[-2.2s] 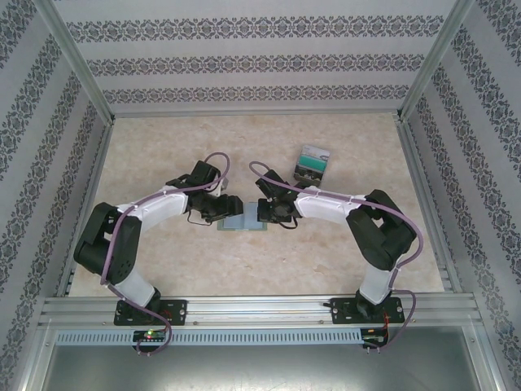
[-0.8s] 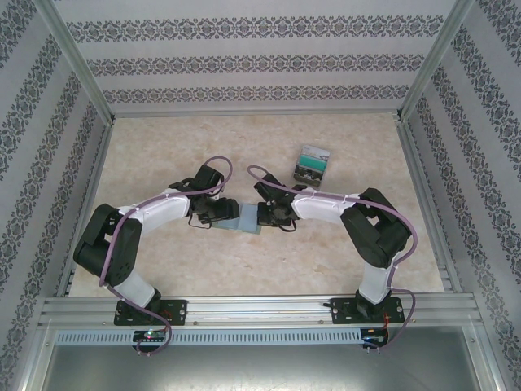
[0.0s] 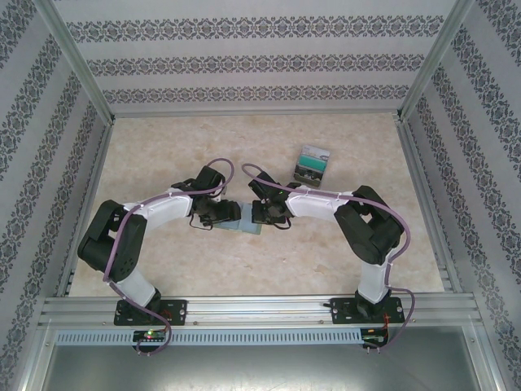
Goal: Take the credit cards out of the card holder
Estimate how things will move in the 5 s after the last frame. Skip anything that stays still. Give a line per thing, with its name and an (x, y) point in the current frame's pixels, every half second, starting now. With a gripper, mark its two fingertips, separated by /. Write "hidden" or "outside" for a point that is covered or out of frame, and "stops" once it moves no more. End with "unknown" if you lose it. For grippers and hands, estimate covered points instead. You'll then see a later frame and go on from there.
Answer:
robot's left gripper: (221, 221)/(237, 218) (228, 223)/(246, 219) (221, 216)/(245, 211) (217, 217)/(227, 214) stops
robot's right gripper: (260, 219)/(261, 219) (260, 219)/(261, 219) (264, 214)/(265, 214) (243, 208)/(248, 209) (242, 214)/(245, 215) stops

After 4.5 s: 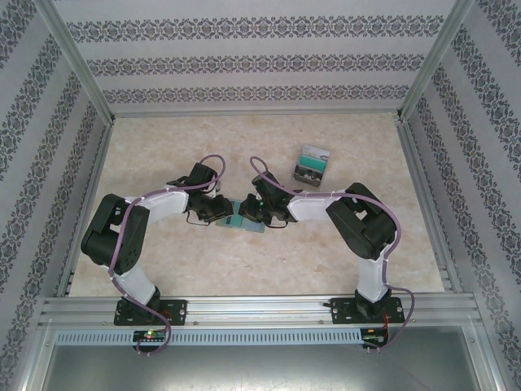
teal credit card: (236, 214) (237, 214) (238, 214) (237, 214) (239, 215) (242, 215) (243, 214) (254, 206) (268, 198) (284, 186) (305, 160)
robot's left gripper: (225, 217)/(231, 214) (225, 217)/(231, 214) (225, 217)/(231, 214) (225, 217)/(231, 214) (225, 217)/(231, 214) (225, 216)/(230, 215) (228, 216)/(228, 216) (228, 216)/(228, 216) (228, 216)/(228, 216) (213, 202)/(235, 196) (204, 188)/(230, 183)
robot's right gripper: (241, 213)/(243, 214) (244, 213)/(246, 215) (245, 215)/(248, 216) (244, 214)/(247, 216) (244, 215)/(244, 215) (253, 218)/(253, 218) (248, 214)/(251, 216) (247, 213)/(248, 214) (268, 213)/(269, 213) (288, 180)/(288, 180) (319, 164)/(319, 164)

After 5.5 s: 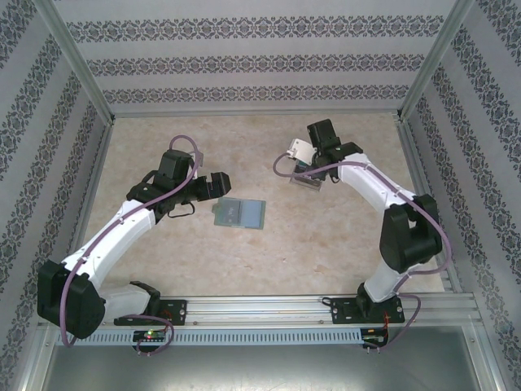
robot's left gripper: (202, 189)/(227, 184) (200, 191)/(226, 186) (199, 191)/(225, 186) (199, 195)/(225, 190) (204, 199)/(229, 193) (213, 212)/(234, 207) (216, 217)/(236, 211) (219, 216)/(239, 210) (226, 215)/(244, 210) (226, 213)/(248, 207) (217, 206)/(236, 201)
robot's right gripper: (316, 162)/(316, 161) (314, 161)/(314, 160) (312, 161)/(318, 153) (325, 138)/(325, 138) (288, 173)/(288, 173) (264, 215)/(265, 215) (263, 218)/(266, 218) (263, 216)/(265, 217) (263, 216)/(265, 217) (262, 214)/(269, 215) (260, 203)/(267, 205)

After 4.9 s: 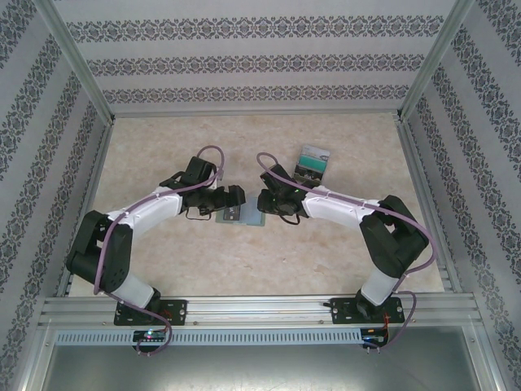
black credit card: (232, 209) (232, 209) (232, 209) (232, 209) (233, 209) (235, 209) (237, 209) (240, 209) (242, 209) stops
robot's left gripper: (220, 207)/(243, 201) (218, 212)/(221, 211) (219, 218)/(222, 217) stops
robot's right gripper: (263, 204)/(270, 205) (240, 201)/(246, 203) (238, 211)/(243, 213) (238, 212)/(241, 213) (239, 212)/(242, 213) (240, 213)/(242, 214) (247, 212)/(248, 213) (249, 213)/(250, 213) (247, 212)/(251, 214) (252, 209)/(256, 210) (251, 210)/(256, 211)

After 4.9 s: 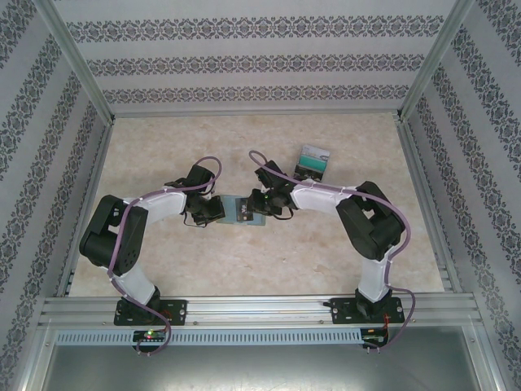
black credit card: (245, 209) (242, 209) (239, 209) (239, 209) (246, 208) (258, 204) (271, 191) (284, 172) (293, 171) (300, 176) (306, 175)
robot's left gripper: (221, 217)/(222, 217) (221, 217)/(222, 217) (221, 218)/(222, 217) (221, 218)/(223, 217) (221, 218)/(222, 217) (221, 218)/(222, 217) (214, 210)/(219, 208) (199, 196)/(225, 190) (195, 192)/(221, 188) stops
robot's right gripper: (251, 208)/(256, 210) (247, 210)/(252, 212) (243, 209)/(247, 210) (244, 210)/(245, 210) (253, 210)/(253, 210) (264, 207)/(264, 208) (277, 195)/(277, 196) (287, 177)/(288, 177) (303, 168)/(303, 168) (309, 171)/(310, 171) (313, 172)/(313, 172)

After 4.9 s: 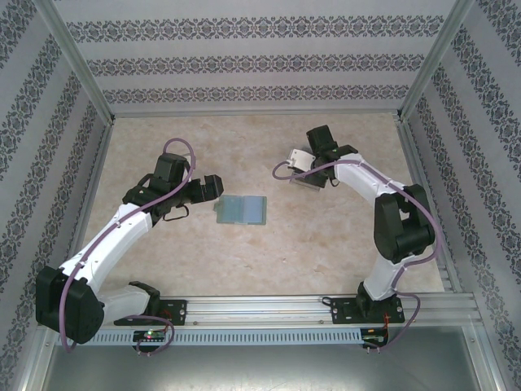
robot's left gripper: (192, 191)/(219, 186) (191, 191)/(218, 186) (188, 191)/(215, 186) (182, 192)/(210, 187) (183, 196)/(211, 191) (203, 207)/(227, 201) (220, 208)/(239, 203) (224, 211)/(242, 206) (222, 212)/(240, 208) (228, 214)/(246, 210) (235, 215)/(255, 210)
robot's right gripper: (313, 173)/(313, 172) (310, 174)/(312, 169) (312, 168)/(316, 162) (316, 144)/(325, 140) (314, 149)/(314, 149) (280, 196)/(280, 196) (270, 209)/(271, 209) stops

